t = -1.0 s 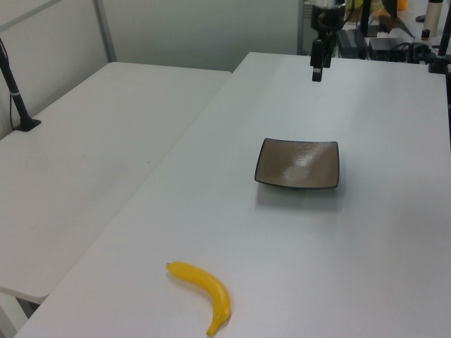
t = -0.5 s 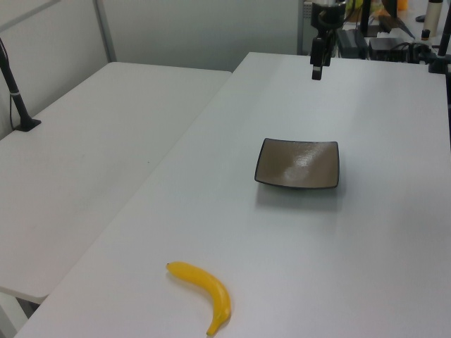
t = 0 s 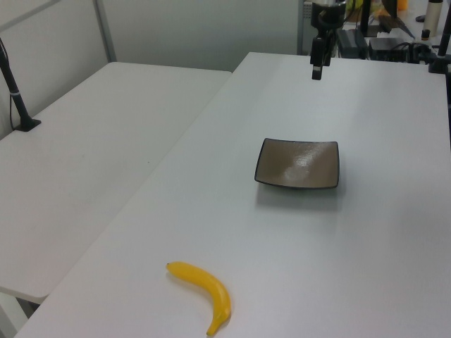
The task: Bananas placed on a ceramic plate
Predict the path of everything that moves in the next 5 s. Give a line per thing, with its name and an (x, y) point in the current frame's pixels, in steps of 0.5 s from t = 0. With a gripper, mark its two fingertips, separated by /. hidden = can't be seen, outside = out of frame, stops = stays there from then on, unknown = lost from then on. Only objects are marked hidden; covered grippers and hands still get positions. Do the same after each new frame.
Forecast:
gripper: (325, 67)/(316, 80) (324, 69)/(316, 82) (309, 92)/(299, 105) (295, 115)/(283, 128) (275, 151)/(260, 164) (265, 194)/(245, 212) (240, 221)/(215, 238) (228, 251)/(201, 269) (222, 265)/(196, 285) (218, 278)/(201, 294) (212, 280)/(203, 287)

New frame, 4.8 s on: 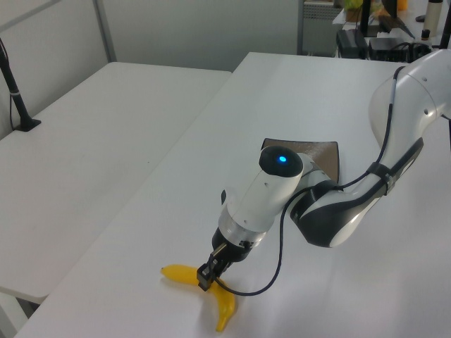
yellow banana: (207, 287) (201, 267) (221, 240) (247, 214) (261, 175) (288, 154) (302, 156) (301, 163) (298, 165) stops
gripper: (212, 280)/(203, 288) (207, 265)/(198, 272) (220, 232)/(213, 240) (251, 208)/(246, 217) (264, 166)/(259, 174) (290, 146)/(288, 153) (303, 133)/(301, 140) (306, 124)/(300, 143) (316, 109)/(308, 127) (324, 84)/(316, 100) (334, 64)/(327, 78)

